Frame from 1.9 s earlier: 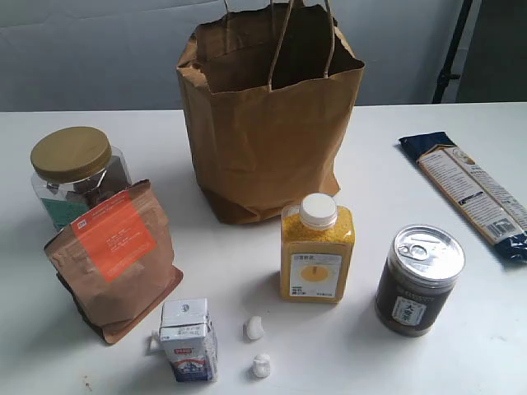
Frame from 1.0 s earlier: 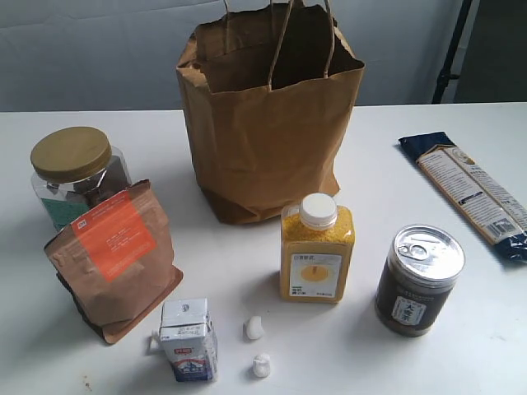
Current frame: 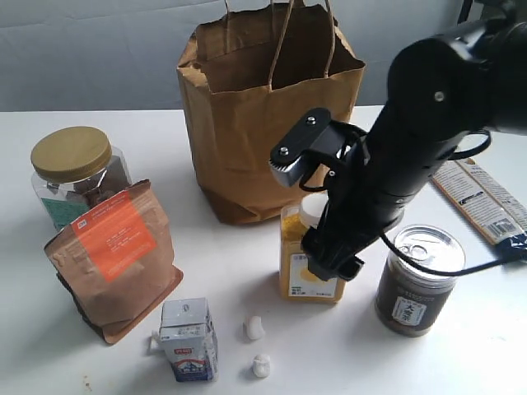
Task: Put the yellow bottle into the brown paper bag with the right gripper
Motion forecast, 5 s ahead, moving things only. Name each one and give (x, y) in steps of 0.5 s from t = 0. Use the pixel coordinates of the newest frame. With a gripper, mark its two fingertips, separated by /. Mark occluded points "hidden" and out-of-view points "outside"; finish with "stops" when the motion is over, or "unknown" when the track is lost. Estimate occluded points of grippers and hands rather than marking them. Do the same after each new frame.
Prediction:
yellow bottle with white cap: (317, 251) (296, 248) (290, 256) (260, 228) (190, 117) (273, 21) (269, 5) (238, 13) (241, 76) (244, 114) hidden
robot's right gripper: (317, 274)/(353, 219) (298, 268)/(323, 225) (282, 264)/(308, 232) (215, 228)/(253, 183) (159, 105)/(210, 65) outside outside outside outside outside outside

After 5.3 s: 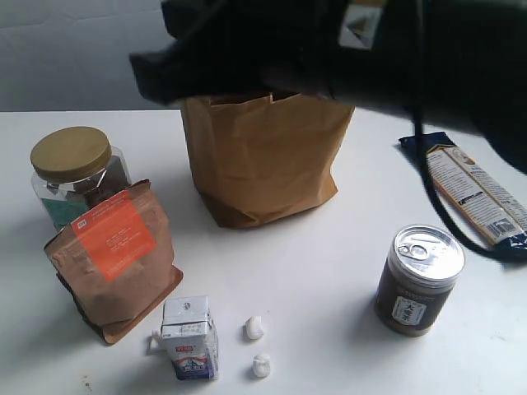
robot's right gripper: (176, 19)/(176, 19) (332, 192)/(332, 192) (507, 224)/(507, 224) outside outside outside outside outside outside outside outside

